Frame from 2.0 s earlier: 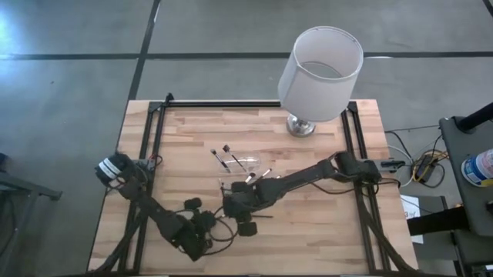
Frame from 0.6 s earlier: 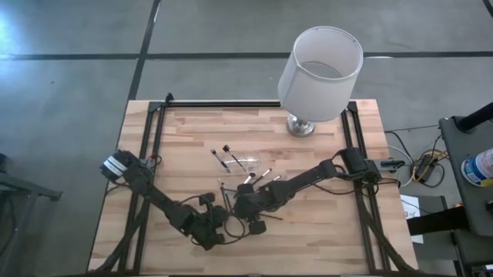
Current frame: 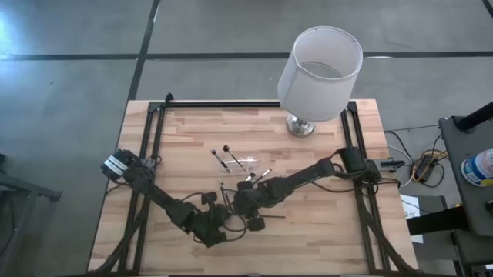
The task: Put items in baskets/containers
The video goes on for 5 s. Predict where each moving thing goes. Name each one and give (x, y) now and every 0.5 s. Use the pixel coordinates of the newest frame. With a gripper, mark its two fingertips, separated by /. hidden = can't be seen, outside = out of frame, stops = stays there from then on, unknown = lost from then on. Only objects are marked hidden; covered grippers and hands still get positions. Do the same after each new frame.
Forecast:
robot's left gripper: (230, 215)/(230, 215) (232, 213)/(232, 213) (224, 193)/(224, 193) (216, 196)/(216, 196) (217, 207)/(217, 208) (216, 207)/(216, 207) (216, 206)/(216, 206) (216, 206)/(216, 206) (218, 205)/(218, 206) (205, 181)/(206, 182) (202, 184)/(204, 186)
robot's right gripper: (243, 216)/(242, 213) (248, 213)/(248, 212) (249, 204)/(249, 204) (250, 208)/(250, 208) (241, 213)/(239, 205) (239, 212)/(237, 204) (239, 211)/(238, 205) (237, 205)/(237, 203) (236, 200)/(236, 199) (231, 184)/(231, 184) (243, 179)/(242, 178)

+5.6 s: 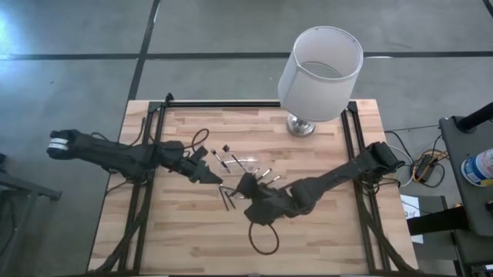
slim black makeup brush: (250, 179) (248, 184) (246, 185) (246, 184) (246, 183) (246, 181) (245, 171) (243, 156) (238, 148) stops
robot's left gripper: (221, 183)/(222, 182) (228, 189)/(228, 188) (231, 192)/(230, 191) (234, 197)/(234, 196) (234, 197)/(234, 197) (235, 196)/(235, 196) (237, 192)/(237, 192) (242, 170)/(242, 170) (240, 158)/(240, 158) stops
robot's right gripper: (239, 186)/(239, 186) (237, 190)/(237, 190) (237, 188)/(237, 188) (237, 188)/(237, 188) (237, 188)/(237, 188) (237, 188)/(236, 187) (249, 185)/(249, 179) (252, 184)/(257, 178) (236, 149)/(240, 145) stops

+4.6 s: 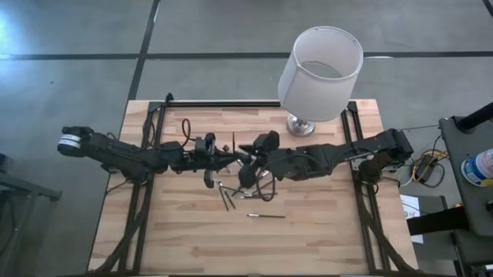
slim black makeup brush: (233, 147) (234, 148) (235, 148) (236, 148) (236, 147) (240, 147) (252, 148) (252, 154) (251, 156) stops
robot's left gripper: (237, 156)/(237, 157) (237, 161)/(237, 161) (237, 162)/(237, 162) (238, 162)/(238, 162) (238, 160)/(238, 160) (238, 159)/(238, 162) (230, 171)/(232, 179) (216, 172)/(218, 180) (209, 165)/(211, 172) stops
robot's right gripper: (234, 154)/(238, 149) (234, 147)/(238, 142) (231, 143)/(235, 139) (233, 142)/(237, 139) (235, 140)/(236, 139) (238, 136)/(239, 136) (246, 144)/(247, 144) (247, 143)/(248, 143) (251, 147)/(251, 147) (246, 152)/(252, 147) (254, 187)/(253, 180)

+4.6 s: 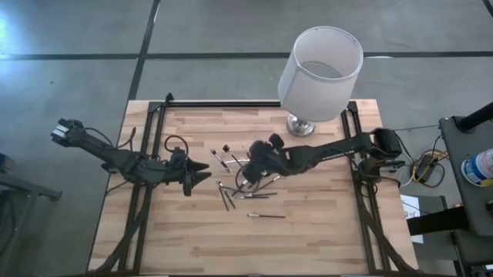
thick black makeup brush: (243, 184) hidden hidden hidden hidden (230, 185) (228, 183) (226, 183) stops
robot's left gripper: (208, 166)/(211, 173) (207, 169)/(210, 175) (206, 176)/(208, 182) (205, 175)/(208, 180) (205, 175)/(208, 180) (205, 180)/(208, 183) (210, 191)/(210, 191) (215, 199)/(214, 199) (216, 203)/(215, 203) (218, 200)/(217, 200) (218, 199)/(218, 199)
robot's right gripper: (249, 159)/(254, 152) (250, 189)/(248, 182) (242, 188)/(238, 184) (244, 190)/(241, 187) (242, 189)/(241, 188) (232, 188)/(231, 187) (223, 193)/(221, 192) (219, 189)/(218, 189) stops

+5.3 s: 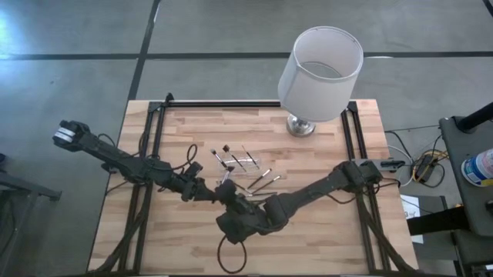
thick black makeup brush: (223, 182) (223, 171) (220, 162) (216, 156) (214, 150) (218, 152) (220, 154) (221, 156) (225, 154) (235, 152) (235, 158)
robot's left gripper: (219, 196)/(219, 196) (222, 186)/(222, 187) (222, 169)/(222, 170) (220, 168)/(220, 169) (221, 166)/(221, 167) (224, 167)/(224, 168) (226, 169)/(226, 171) (227, 170)/(227, 171) (227, 169)/(227, 172) (224, 178)/(224, 180) (214, 188)/(215, 191)
robot's right gripper: (220, 194)/(217, 190) (244, 187)/(249, 179) (229, 162)/(234, 157) (217, 161)/(222, 156) (212, 158)/(218, 153) (221, 156)/(228, 152) (219, 158)/(226, 153) (218, 158)/(223, 154) (220, 155)/(222, 154) (235, 151)/(237, 149) (228, 155)/(230, 153)

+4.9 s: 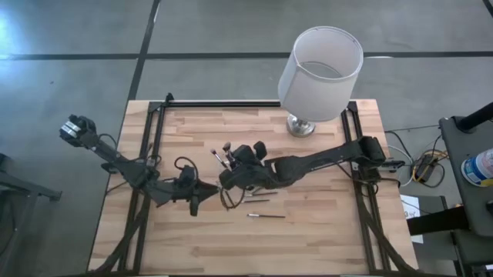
thick black makeup brush: (233, 158) (244, 158) (254, 157) (257, 157) (254, 157) stops
thin brush with silver ferrule: (266, 216) (266, 216) (266, 216) hidden hidden hidden hidden (266, 215) (260, 211) (251, 204) (252, 202)
robot's left gripper: (217, 188)/(218, 191) (209, 187)/(209, 189) (208, 183)/(209, 185) (208, 183)/(209, 185) (206, 189)/(207, 191) (206, 190)/(208, 192) (206, 192)/(207, 194) (206, 193)/(207, 195) stops
robot's right gripper: (227, 155)/(228, 154) (247, 146)/(249, 145) (254, 151)/(257, 149) (247, 150)/(251, 148) (260, 204)/(261, 197) (261, 218)/(261, 212) (257, 220)/(257, 214) (259, 216)/(259, 216) (245, 213)/(245, 213) (244, 201)/(244, 201) (248, 203)/(248, 198)

